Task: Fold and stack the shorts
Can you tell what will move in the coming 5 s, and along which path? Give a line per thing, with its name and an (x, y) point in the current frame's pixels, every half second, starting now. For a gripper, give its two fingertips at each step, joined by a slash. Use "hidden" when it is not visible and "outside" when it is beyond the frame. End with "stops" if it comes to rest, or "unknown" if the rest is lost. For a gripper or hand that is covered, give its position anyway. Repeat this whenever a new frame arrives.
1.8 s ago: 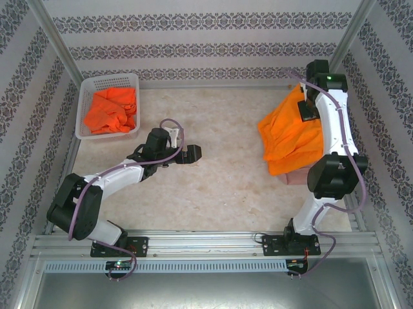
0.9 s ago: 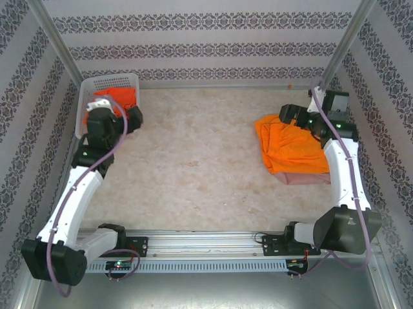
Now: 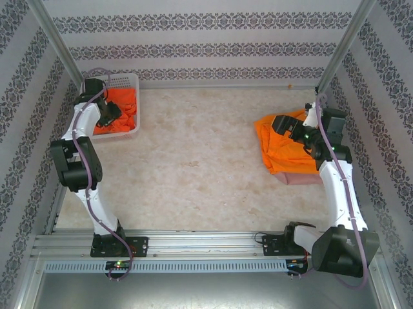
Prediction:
red-orange drawstring shorts: (112, 111) (116, 102) (135, 92) (173, 83) (182, 92) (183, 116) (181, 124) (181, 124) (181, 124) (187, 121) (197, 117)
robot's left gripper: (112, 120)/(116, 116) (97, 65)/(97, 65) (117, 17)/(118, 17) (166, 33)/(167, 33) (186, 22)/(186, 22) (176, 133)/(176, 133) (167, 145)/(167, 145) (170, 145)/(170, 144) (171, 142)/(171, 142) (171, 141)/(172, 141) (178, 104)/(178, 103)
robot's right gripper: (275, 120)/(293, 127) (274, 121)/(291, 128) (273, 117)/(289, 122) (264, 119)/(280, 121) (251, 111)/(268, 112) (230, 141)/(247, 140) (211, 150)/(226, 158) (193, 160)/(199, 174) (178, 158)/(179, 171) (184, 157)/(184, 157) (197, 123)/(197, 123)

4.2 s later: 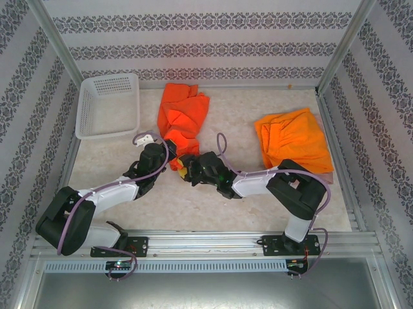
red-orange drawstring shorts: (181, 124) (191, 119) (201, 115) (211, 120) (220, 126) (226, 127) (222, 104) (212, 89) (210, 117) (210, 128) (210, 127)
robot's left gripper: (171, 142)/(172, 142) (172, 127)/(172, 127) (174, 98)/(179, 95) (158, 93)/(167, 86) (164, 108)/(173, 102) (194, 125)/(204, 118) (207, 111)/(207, 111) (175, 49)/(179, 48) (160, 142)/(176, 138) (162, 160)/(177, 155) (166, 159)/(175, 156)
robot's right gripper: (178, 160)/(179, 168) (191, 141)/(191, 142) (212, 108)/(212, 108) (215, 83)/(215, 84) (255, 155)/(256, 155) (257, 154)/(258, 154) (256, 126)/(256, 126) (271, 65)/(271, 65) (258, 136)/(258, 136) stops

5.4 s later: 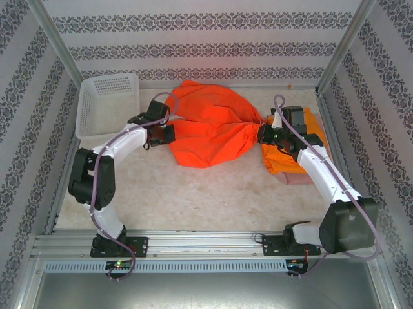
red-orange drawstring shorts: (210, 125) (204, 124) (203, 128) (202, 132) (202, 133) (202, 133) (202, 133) (201, 130) (193, 121) stops
robot's left gripper: (169, 139)/(169, 139) (155, 126)/(163, 127) (163, 139)/(178, 139) (150, 176)/(166, 171) (150, 176)/(163, 172) (147, 175)/(161, 171) (155, 177)/(159, 175) (152, 152)/(152, 152) (131, 133)/(131, 133) (135, 155)/(135, 155) (135, 51)/(135, 51)
robot's right gripper: (260, 132)/(260, 133) (262, 133)/(263, 133) (262, 136)/(262, 136) (259, 143)/(260, 143) (259, 144)/(259, 144) (259, 144)/(259, 144) (259, 144)/(259, 144) (258, 142)/(258, 142) (252, 142)/(252, 142) (247, 164)/(247, 164) (252, 67)/(253, 67)

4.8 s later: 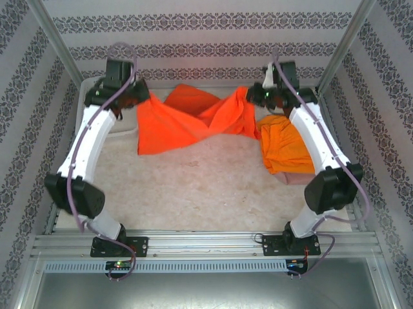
red-orange drawstring shorts: (192, 119) (194, 129) (195, 135) (190, 130) (185, 124) (186, 121) (194, 123) (197, 125) (200, 126) stops
robot's left gripper: (143, 93)/(143, 93) (109, 70)/(110, 70) (127, 148)/(127, 148) (125, 131)/(125, 131) (136, 86)/(136, 86) (154, 63)/(154, 63) (160, 77)/(172, 72) (158, 81)/(177, 74) (166, 123)/(181, 114) (165, 116)/(181, 107) (168, 122)/(184, 114)
robot's right gripper: (249, 97)/(249, 97) (262, 82)/(263, 82) (239, 169)/(239, 169) (248, 160)/(248, 160) (254, 139)/(254, 139) (254, 135)/(254, 135) (253, 122)/(261, 131) (225, 118)/(239, 129) (218, 151)/(233, 161) (229, 169)/(244, 178) (218, 137)/(234, 144)

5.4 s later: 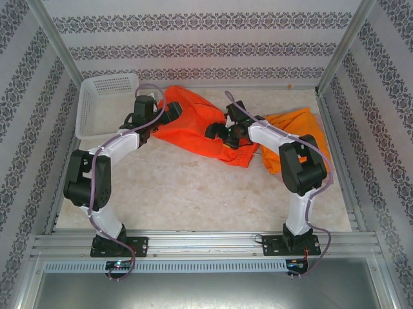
red-orange drawstring shorts: (201, 127) (199, 137) (205, 154) (206, 155) (205, 161) (200, 163) (198, 164) (198, 163) (198, 162) (195, 159) (194, 157)
light orange shorts: (294, 142) (294, 142) (302, 143) stops
dusty pink shorts: (299, 151) (299, 151) (309, 152) stops
robot's left gripper: (161, 116)/(178, 108) (159, 116)/(176, 108) (157, 137)/(174, 129) (163, 153)/(179, 145) (150, 180)/(167, 170) (127, 166)/(144, 153) (137, 163)/(150, 155) (140, 159)/(148, 153) (144, 152)/(145, 151) (141, 136)/(141, 136) (126, 137)/(131, 132)
robot's right gripper: (207, 136)/(223, 144) (217, 158)/(232, 165) (234, 169)/(249, 176) (223, 144)/(239, 150) (216, 142)/(232, 149) (207, 140)/(222, 148) (207, 141)/(222, 148) (208, 141)/(222, 149) (208, 142)/(223, 150) (211, 141)/(225, 149) (215, 134)/(228, 143)

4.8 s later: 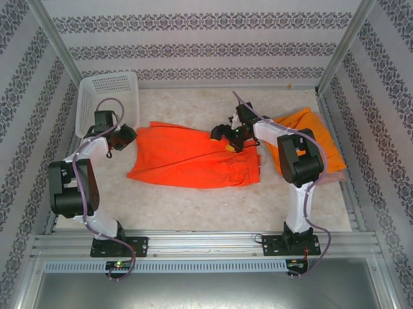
red-orange drawstring shorts: (194, 157) (196, 157) (196, 156) (196, 156) (196, 155) (210, 147) (221, 143) (225, 144) (222, 145) (218, 156) (214, 166)
robot's left gripper: (132, 137)/(134, 135) (126, 130)/(137, 122) (171, 141)/(184, 138) (171, 158)/(184, 155) (161, 154)/(177, 150) (149, 155)/(166, 149) (147, 157)/(164, 151) (146, 159)/(163, 151) (150, 153)/(165, 146) (152, 150)/(166, 143) (167, 150)/(177, 147)
robot's right gripper: (212, 139)/(226, 148) (226, 118)/(244, 124) (253, 149)/(273, 156) (249, 164)/(263, 169) (253, 166)/(255, 167) (258, 135)/(259, 135) (273, 108)/(274, 108) (201, 137)/(215, 132) (202, 129)/(221, 134) (188, 169)/(206, 173) (199, 159)/(216, 157)

